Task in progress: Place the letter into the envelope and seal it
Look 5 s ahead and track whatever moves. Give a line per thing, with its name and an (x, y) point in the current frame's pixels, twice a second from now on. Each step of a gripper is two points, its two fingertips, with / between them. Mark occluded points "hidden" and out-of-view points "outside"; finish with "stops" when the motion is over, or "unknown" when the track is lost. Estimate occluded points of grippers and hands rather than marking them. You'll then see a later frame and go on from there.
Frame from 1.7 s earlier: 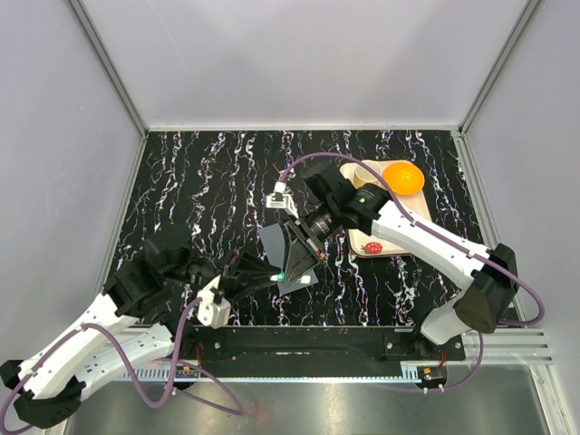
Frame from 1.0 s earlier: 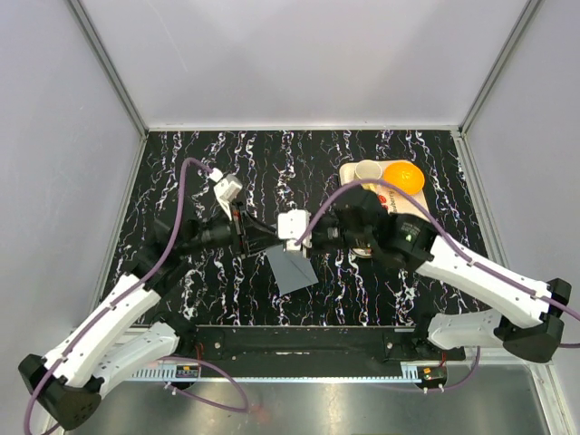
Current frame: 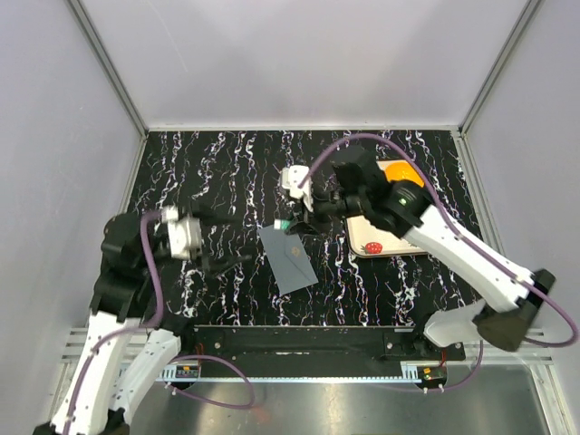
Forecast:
green and white glue stick: (288, 225) (286, 255) (285, 269) (285, 263) (292, 244) (291, 234) (285, 246) (281, 254) (283, 256) (284, 254) (285, 249)
robot's left gripper: (245, 219)/(252, 253) (270, 254)/(267, 279) (278, 262)/(276, 274) (279, 259)/(278, 266) (290, 236)/(291, 240) (292, 233)/(292, 231) (251, 213)/(256, 248) (271, 244)/(270, 263) (275, 250)/(274, 259) (280, 248)/(280, 254) (283, 249)/(281, 270)
robot's right gripper: (285, 229)/(285, 225) (281, 274)/(280, 272) (278, 274)/(277, 273) (278, 266)/(278, 264) (291, 239)/(290, 234) (293, 232)/(292, 228) (287, 231)/(287, 227) (274, 257)/(274, 255) (276, 259)/(275, 258) (282, 254)/(281, 251) (283, 252)/(283, 250)

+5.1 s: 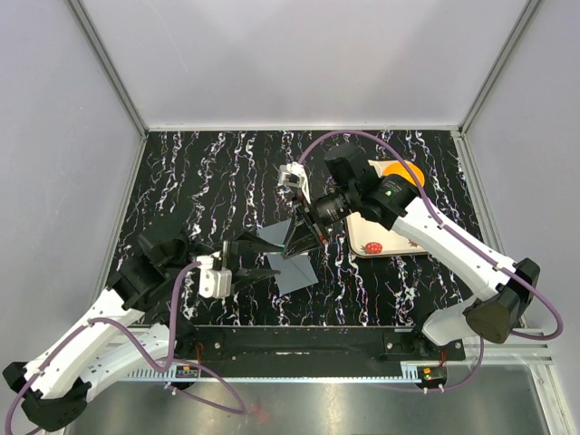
green and white glue stick: (285, 248) (287, 259) (289, 261) (288, 263) (285, 268) (285, 269) (284, 268) (283, 269) (273, 257) (262, 236) (257, 220)
robot's left gripper: (284, 250)/(282, 271) (286, 251)/(284, 268) (287, 258)/(286, 266) (283, 261)/(282, 268) (282, 264)/(282, 271) (283, 265)/(282, 273) (288, 259)/(285, 274) (289, 266)/(288, 272) (281, 258)/(281, 265) (258, 230)/(261, 234) (256, 221)/(260, 223)
robot's right gripper: (282, 253)/(282, 251) (282, 262)/(281, 259) (282, 264)/(282, 262) (284, 268)/(281, 261) (291, 275)/(288, 265) (292, 271)/(292, 271) (291, 271)/(291, 271) (289, 271)/(289, 271) (304, 227)/(310, 219) (322, 219)/(334, 212) (321, 221)/(333, 215)

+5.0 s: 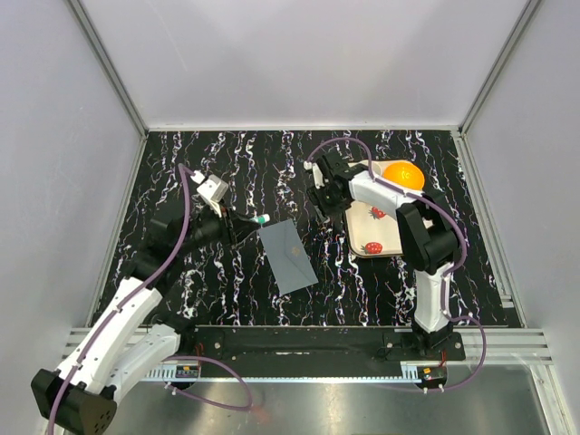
green and white glue stick: (257, 220) (254, 218) (255, 222) (268, 229) (282, 244) (286, 247) (288, 248) (290, 253) (290, 255) hidden hidden
robot's left gripper: (256, 221)/(260, 224) (252, 217)/(256, 219) (254, 223)/(256, 226) (268, 231)/(269, 233) (281, 245)/(282, 247) (285, 248)/(285, 250) (285, 247)/(285, 249) (287, 253)/(288, 255) (290, 257)/(290, 258) stops
robot's right gripper: (321, 221)/(333, 215) (322, 223)/(331, 219) (328, 224)/(330, 222) (315, 238)/(315, 233) (309, 248)/(309, 243) (304, 251)/(304, 246) (303, 251)/(303, 246) (303, 256)/(303, 251) (303, 260)/(302, 255) stops

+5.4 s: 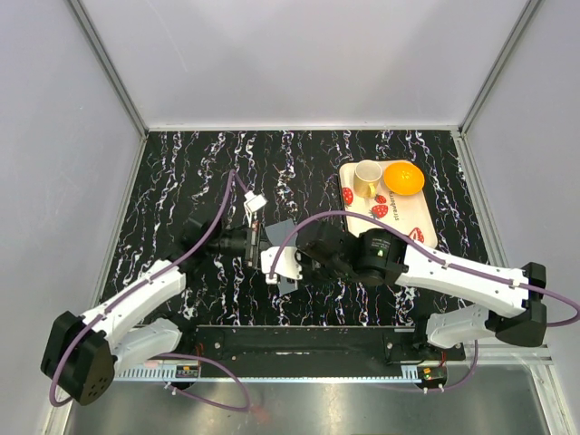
green and white glue stick: hidden hidden (235, 220) (228, 227) (225, 241) (223, 252) (223, 250) hidden (226, 227) (229, 235) (232, 242)
robot's left gripper: (291, 266)/(292, 266) (261, 218)/(263, 221) (231, 221)/(234, 224) (222, 224)/(225, 227) (219, 234)/(222, 237) (220, 252)/(223, 255) (220, 250)/(223, 253) (222, 247)/(225, 250) (222, 228)/(225, 231) (223, 251)/(226, 254) (229, 239)/(232, 241)
robot's right gripper: (302, 271)/(302, 266) (289, 248)/(297, 214) (314, 261)/(322, 228) (314, 257)/(326, 229) (314, 244)/(328, 218) (313, 237)/(328, 212) stops

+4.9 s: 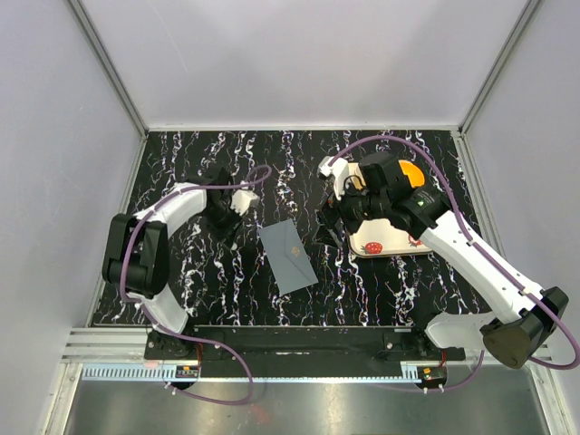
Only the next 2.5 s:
green and white glue stick: (232, 242) hidden (234, 209) stops
robot's left gripper: (228, 244)/(231, 246) (241, 204)/(244, 206) (234, 205)/(238, 208) (229, 215)/(236, 219) (224, 214)/(240, 224) (218, 182)/(241, 194)
robot's right gripper: (315, 238)/(331, 214) (316, 236)/(332, 213) (317, 238)/(333, 216) (317, 238)/(333, 215) (317, 238)/(333, 215) (330, 219)/(350, 201)

